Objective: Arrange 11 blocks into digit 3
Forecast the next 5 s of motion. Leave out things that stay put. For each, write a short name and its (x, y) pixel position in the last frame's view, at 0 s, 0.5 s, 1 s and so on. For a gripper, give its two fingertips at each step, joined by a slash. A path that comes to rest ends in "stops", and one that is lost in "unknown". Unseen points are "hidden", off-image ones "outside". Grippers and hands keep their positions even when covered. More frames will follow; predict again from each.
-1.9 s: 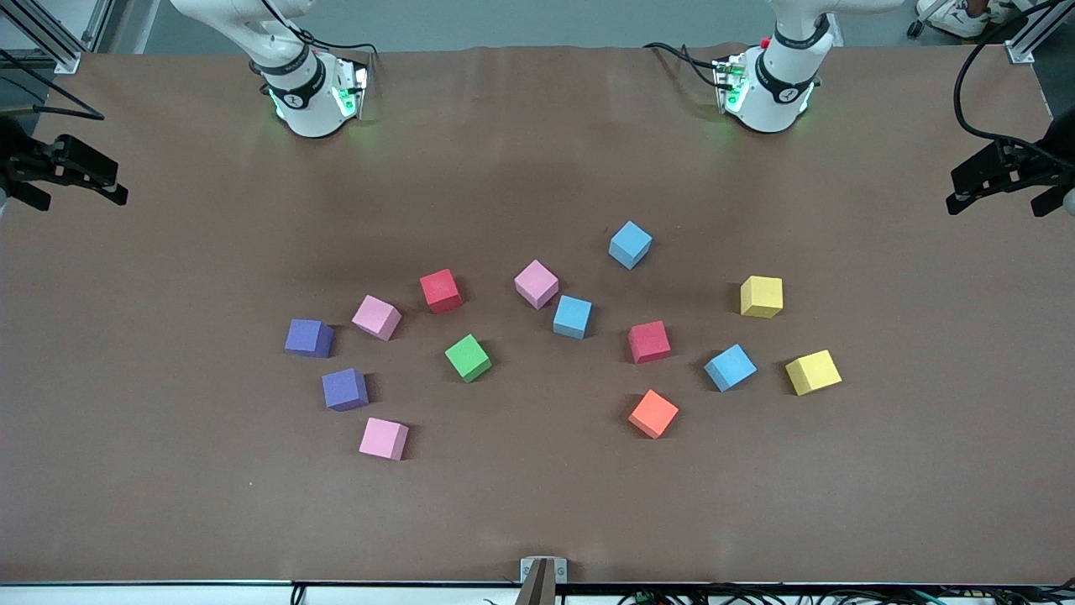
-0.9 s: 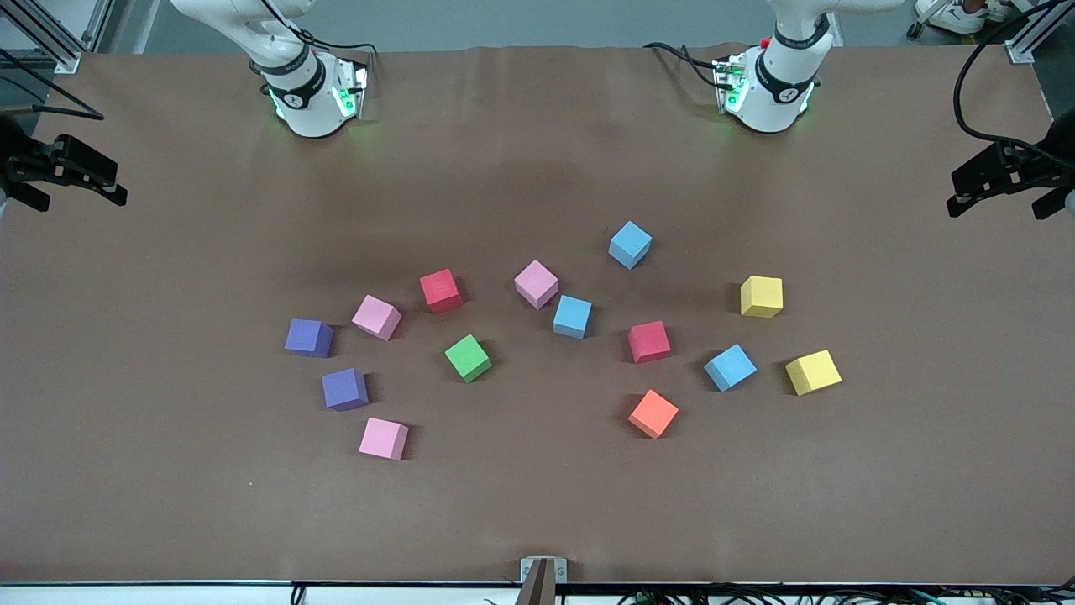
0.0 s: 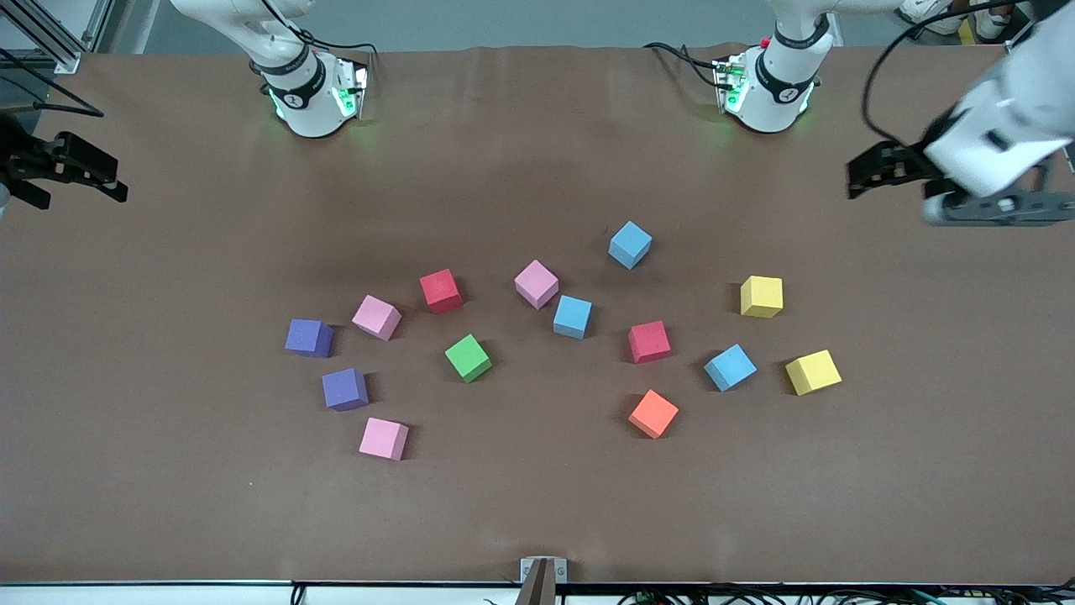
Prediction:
light blue cube: (630, 244) (630, 244) (630, 244) (630, 244) (630, 244) (630, 244) (630, 245) (612, 249) (571, 224) (553, 222) (540, 220)
robot's left gripper: (845, 194)/(915, 194) (725, 224)/(782, 210) (659, 243)/(700, 217) (624, 245)/(654, 213) (614, 245)/(640, 214) (614, 252)/(637, 221) (620, 252)/(637, 233) (604, 254)/(622, 240) (551, 219)/(573, 211) (531, 220)/(555, 218) (524, 218)/(548, 216)
robot's right gripper: (52, 202)/(124, 196) (48, 202)/(121, 196) (51, 201)/(123, 196) (50, 202)/(123, 197) (57, 212)/(128, 207) (59, 254)/(126, 253) (93, 291)/(155, 289) (135, 284)/(193, 295) (196, 278)/(251, 297) (286, 269)/(337, 294) (347, 250)/(391, 282)

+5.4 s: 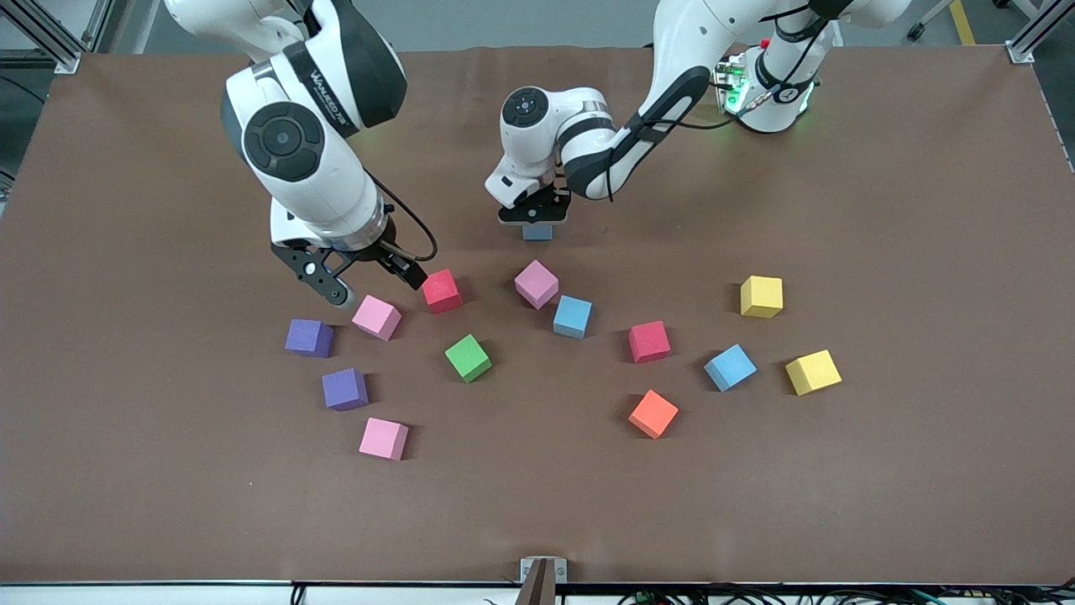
pink cube: (536, 284) (536, 284) (536, 284) (536, 284) (536, 284) (536, 286) (536, 286) (542, 282) (560, 268) (569, 244) (571, 226)
robot's left gripper: (524, 218)/(548, 217) (520, 215)/(549, 215) (515, 223)/(557, 220) (515, 257)/(558, 243) (522, 297)/(554, 269) (521, 303)/(551, 273) (525, 298)/(549, 274) (535, 294)/(549, 275) (562, 274)/(570, 253) (569, 252)/(572, 231) (574, 233)/(574, 212)
robot's right gripper: (371, 245)/(413, 279) (394, 245)/(433, 280) (416, 267)/(452, 303) (441, 279)/(474, 314) (469, 279)/(500, 313) (453, 290)/(482, 326) (429, 296)/(458, 333) (415, 294)/(441, 330) (409, 287)/(434, 323) (411, 287)/(435, 324) (417, 290)/(440, 328)

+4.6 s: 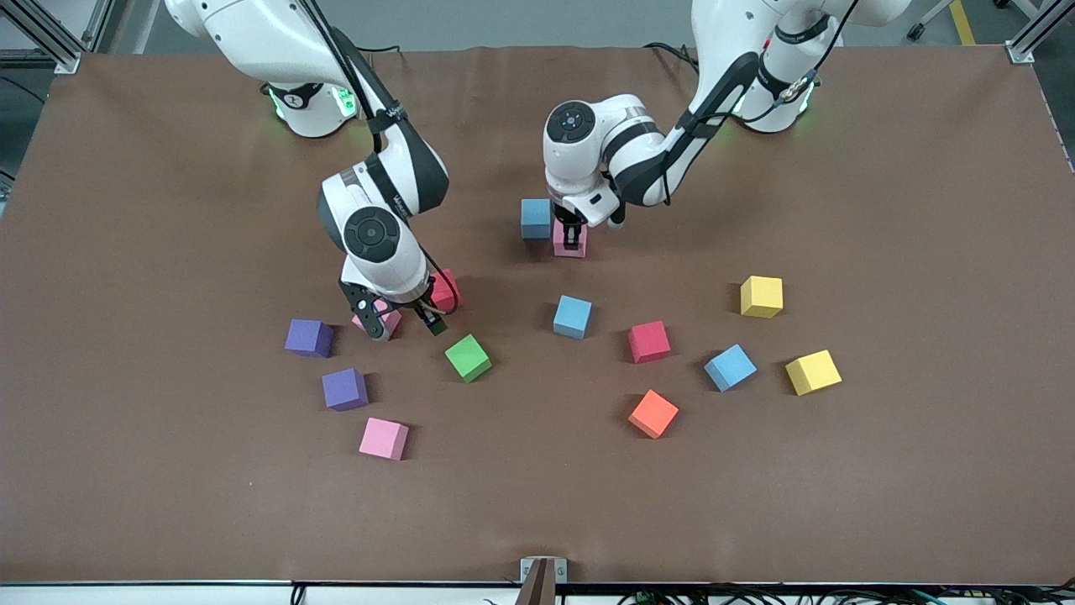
robot's left gripper: (572, 245)/(573, 224) (573, 231)/(573, 210) (570, 228)/(570, 207) (568, 228)/(568, 207) (569, 233)/(571, 196) (581, 235)/(582, 197) (601, 286)/(608, 244) (628, 344)/(638, 299) (684, 373)/(708, 332) (714, 345)/(759, 320) (717, 331)/(766, 314)
robot's right gripper: (412, 287)/(435, 324) (418, 292)/(441, 330) (419, 296)/(442, 334) (407, 295)/(430, 333) (388, 300)/(411, 338) (351, 308)/(379, 339) (347, 306)/(385, 326) (349, 313)/(391, 322) (352, 313)/(390, 321) (361, 313)/(386, 321) (352, 294)/(374, 306)

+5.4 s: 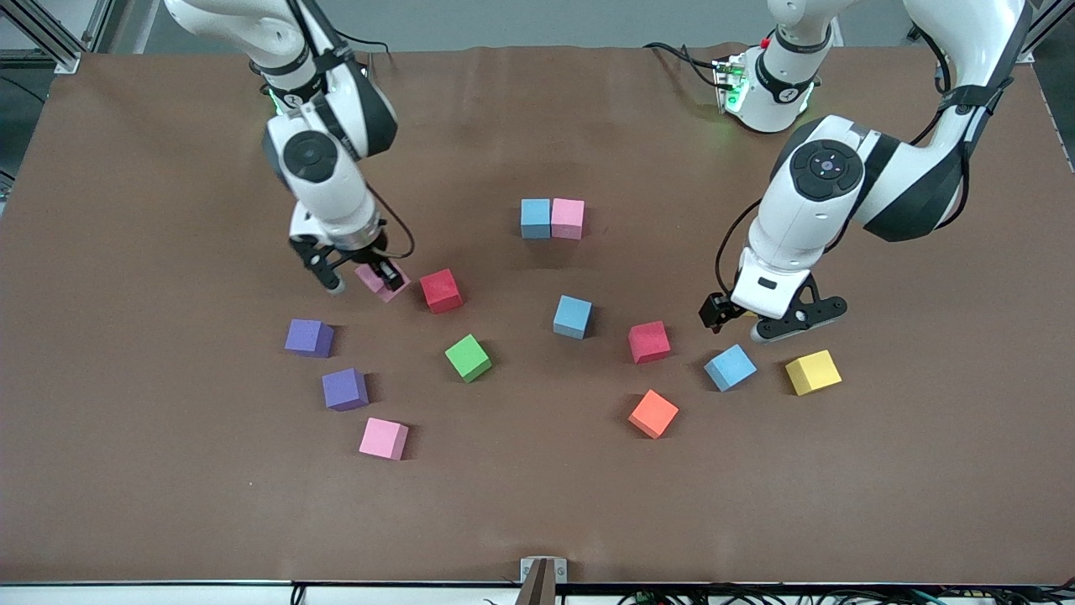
pink cube: (383, 279) (436, 241) (464, 222) (478, 223) (487, 227) (491, 229) (496, 227) (499, 224) stops
light blue cube: (571, 316) (571, 316) (571, 316) (571, 316) (571, 316) (571, 316) (571, 316) (572, 315) (573, 314) (578, 326) (616, 340)
robot's left gripper: (715, 329)/(764, 313) (672, 315)/(719, 300) (603, 294)/(644, 273) (572, 296)/(602, 265) (566, 315)/(586, 276) (565, 323)/(580, 283) (571, 329)/(584, 288) (570, 327)/(579, 287) (575, 328)/(578, 302) (579, 339)/(581, 313) (618, 355)/(621, 328)
robot's right gripper: (378, 267)/(394, 285) (440, 228)/(447, 250) (464, 209)/(470, 231) (477, 212)/(481, 234) (489, 216)/(492, 238) (490, 217)/(491, 239) (496, 216)/(497, 238) (499, 214)/(499, 236) stops

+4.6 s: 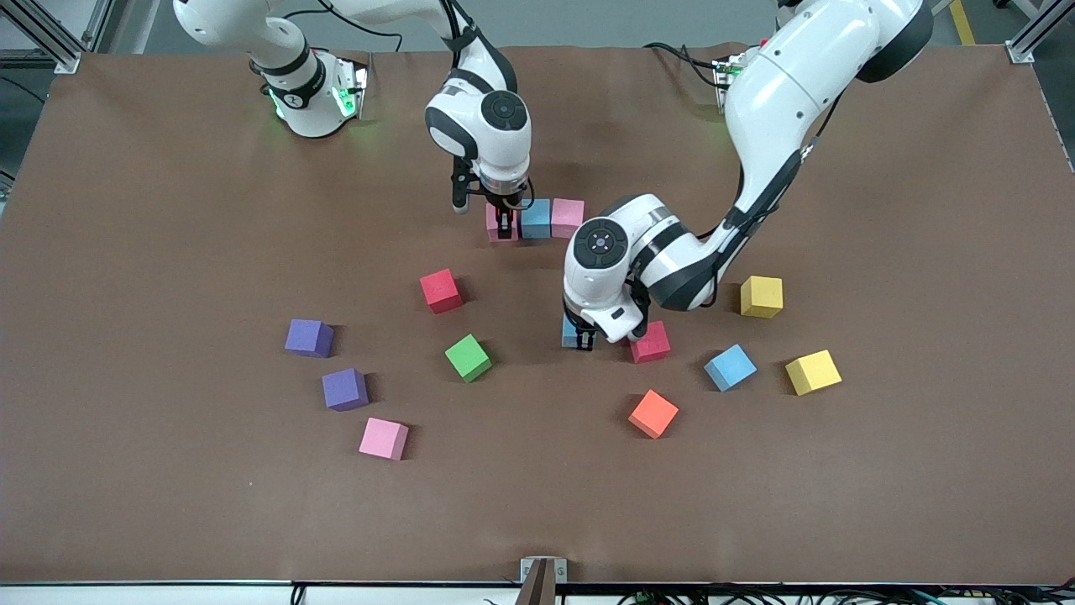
light blue cube: (580, 329) (628, 344) (689, 358) (716, 369) stops
robot's left gripper: (582, 343)/(584, 317) (636, 358)/(639, 330) (705, 375)/(708, 346) (726, 388)/(732, 361) (723, 392)/(730, 364) stops
robot's right gripper: (503, 213)/(503, 234) (506, 212)/(506, 233) (507, 211)/(508, 232) (507, 211)/(508, 232) (505, 206)/(508, 236) (501, 203)/(505, 239) (497, 201)/(503, 238) (500, 199)/(506, 236) (494, 195)/(501, 234) (463, 222)/(475, 263) (399, 282)/(414, 324)

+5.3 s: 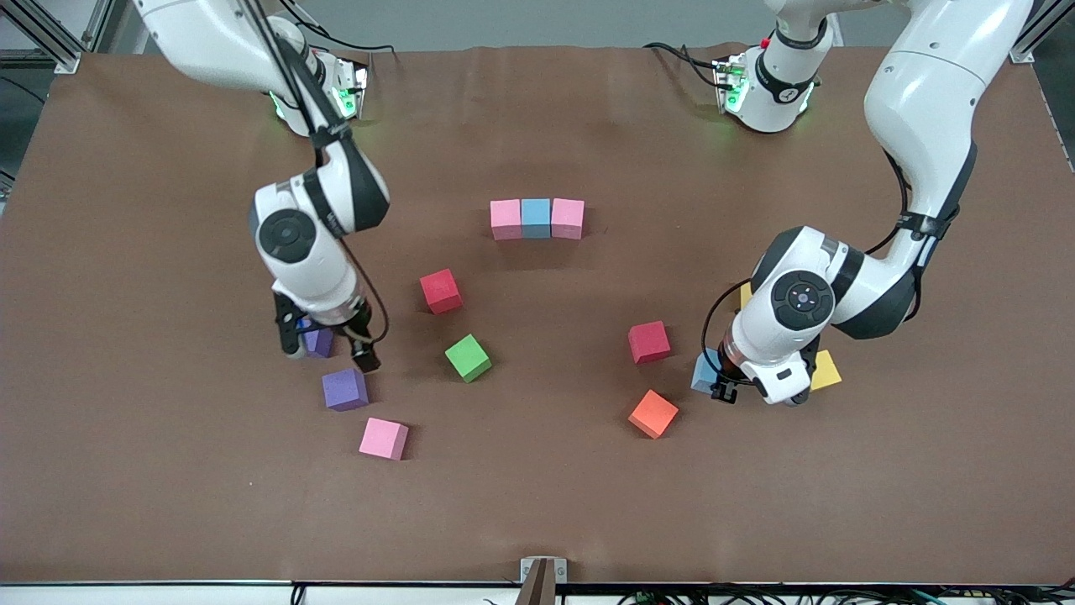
purple cube: (344, 390) (344, 390) (344, 390) (346, 388) (372, 373) (417, 335) (460, 287) (484, 260) (494, 252) stops
robot's right gripper: (364, 321)/(374, 364) (323, 362)/(332, 405) (330, 369)/(340, 411) (334, 376)/(341, 405) (357, 371)/(372, 391) (396, 334)/(421, 345) (451, 282)/(479, 285) (468, 267)/(495, 267) (476, 260)/(501, 258) stops

